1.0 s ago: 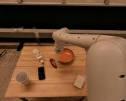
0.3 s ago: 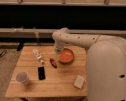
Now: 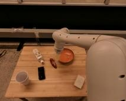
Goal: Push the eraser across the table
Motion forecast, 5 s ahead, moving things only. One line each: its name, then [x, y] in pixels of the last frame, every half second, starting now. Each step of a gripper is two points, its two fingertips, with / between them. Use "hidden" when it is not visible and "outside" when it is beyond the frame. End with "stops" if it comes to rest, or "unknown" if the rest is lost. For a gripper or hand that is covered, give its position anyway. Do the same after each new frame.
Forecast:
robot's right gripper: [56, 61]/[57, 52] [56, 61]/[57, 52] [56, 61]/[57, 52] [56, 60]/[56, 51] [48, 62]/[46, 54] [41, 72]/[38, 64] [42, 76]/[38, 69] [42, 76]/[38, 68] [42, 73]/[38, 66] [41, 72]/[37, 65] [41, 72]/[37, 65]

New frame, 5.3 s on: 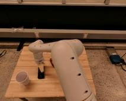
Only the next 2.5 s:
black rectangular eraser: [41, 72] [42, 73] [42, 76] [43, 79] [44, 81] [45, 83]
robot's right gripper: [42, 73]/[37, 66] [44, 74]/[39, 67] [45, 77]/[40, 70] [45, 81]/[39, 74] [47, 82]/[41, 76] [49, 83]/[42, 77]

